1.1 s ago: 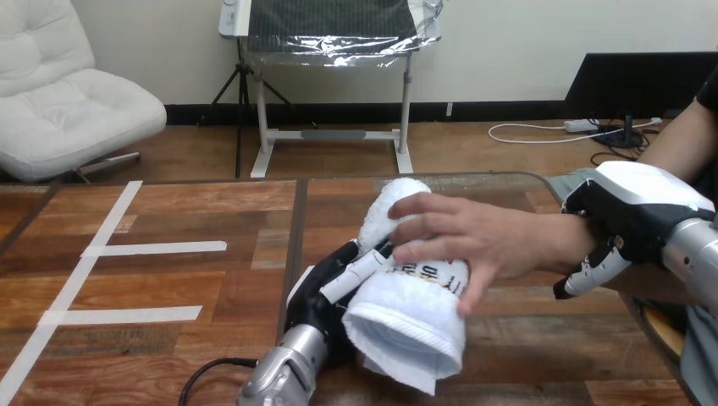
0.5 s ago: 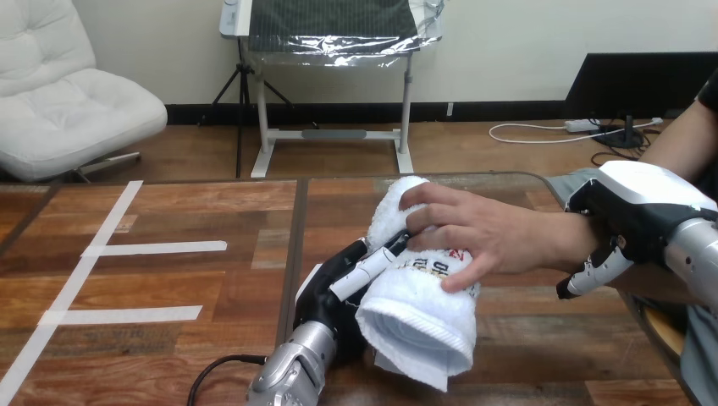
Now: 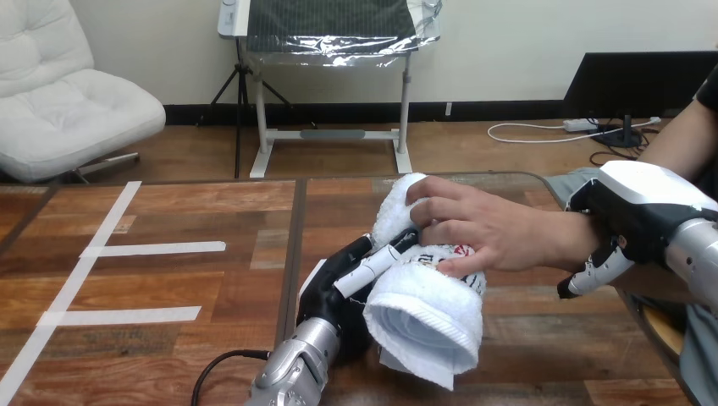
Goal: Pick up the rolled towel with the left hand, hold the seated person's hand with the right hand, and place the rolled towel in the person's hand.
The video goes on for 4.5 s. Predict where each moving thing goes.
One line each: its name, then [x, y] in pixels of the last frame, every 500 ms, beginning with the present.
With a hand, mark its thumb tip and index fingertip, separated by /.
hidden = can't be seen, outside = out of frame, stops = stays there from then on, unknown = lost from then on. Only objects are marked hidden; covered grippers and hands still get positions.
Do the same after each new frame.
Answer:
rolled white towel: [424, 279] [427, 278] [430, 275] [435, 271] [450, 260] [452, 248] [450, 240] [447, 242] [443, 245] [438, 249]
left robot hand: [414, 233]/[408, 232] [418, 232]/[412, 230] [420, 230]/[414, 228] [421, 228]/[417, 225] [417, 223]/[423, 219] [399, 207]/[430, 215] [394, 203]/[430, 211] [394, 201]/[427, 210] [381, 193]/[412, 204] [361, 179]/[388, 195]
right robot hand: [562, 292]/[568, 213] [563, 289]/[570, 211] [560, 285]/[568, 207] [560, 281]/[568, 202] [568, 278]/[574, 195] [572, 279]/[560, 182] [572, 279]/[556, 176] [561, 288]/[548, 180] [545, 286]/[541, 183] [525, 275]/[533, 184]
human hand: [441, 267]/[421, 238] [443, 264]/[424, 236] [445, 261]/[426, 232] [449, 255]/[431, 227] [459, 237]/[440, 210] [462, 229]/[445, 200] [458, 228]/[442, 196] [457, 228]/[440, 197] [456, 236]/[438, 202] [454, 248]/[434, 211]

